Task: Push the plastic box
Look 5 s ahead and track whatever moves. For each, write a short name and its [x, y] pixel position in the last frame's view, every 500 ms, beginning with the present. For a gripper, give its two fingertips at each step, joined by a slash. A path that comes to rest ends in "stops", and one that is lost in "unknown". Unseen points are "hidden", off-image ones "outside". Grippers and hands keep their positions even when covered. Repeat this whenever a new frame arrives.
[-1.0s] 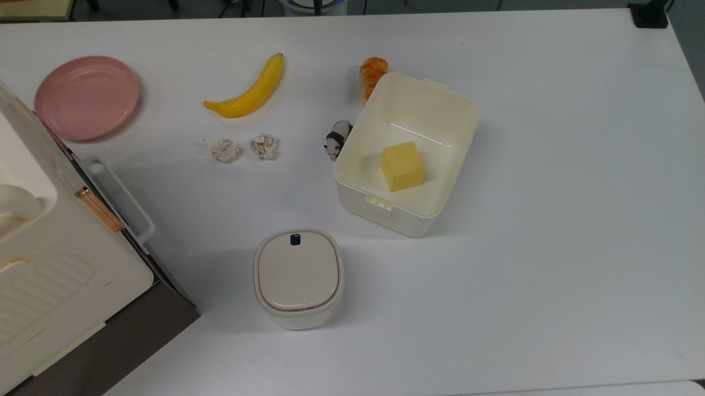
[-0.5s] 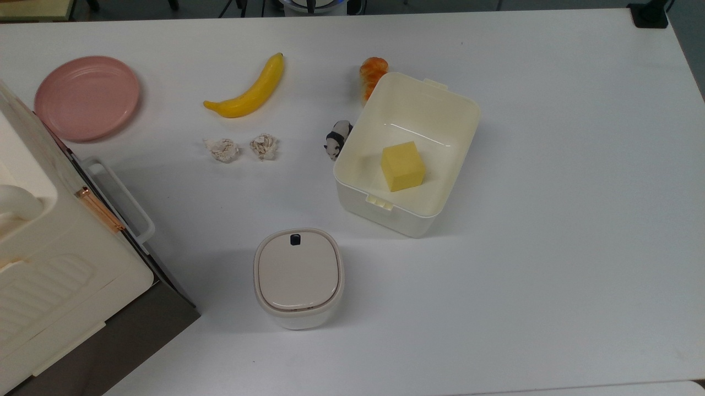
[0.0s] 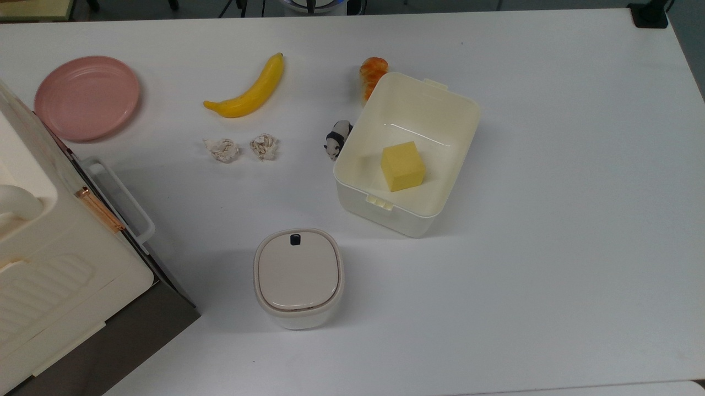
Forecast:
cream plastic box: [405, 154] [405, 154] [405, 154] [405, 154] [405, 154] [405, 154] [405, 154] [405, 154] [408, 156] [418, 165] [431, 175]
yellow cube: [403, 166] [403, 166] [403, 166] [403, 166] [403, 166] [403, 166] [403, 166] [403, 166] [406, 169] [415, 176] [427, 186]
gripper: [245, 6]/[308, 9] [244, 6]/[308, 9] [246, 12]/[310, 6] [255, 45]/[304, 16] [293, 95]/[327, 62] [306, 112]/[334, 78] [324, 127]/[350, 94] [325, 132]/[352, 99] [334, 138]/[362, 108] [339, 143]/[370, 115] [353, 153]/[387, 127]

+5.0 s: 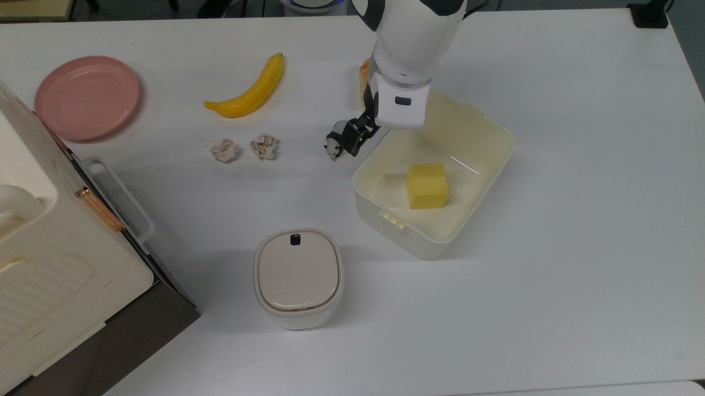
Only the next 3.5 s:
cream plastic box: [431, 175] [441, 185] [449, 193] stops
yellow cube: [426, 186] [436, 196] [443, 204] stops
gripper: [353, 152]/[386, 126] [359, 168]/[394, 142] [362, 178]/[397, 153] [339, 153]/[381, 130] [256, 41]/[321, 41] [262, 25]/[327, 33] [245, 18]/[309, 28] [248, 19]/[312, 27]

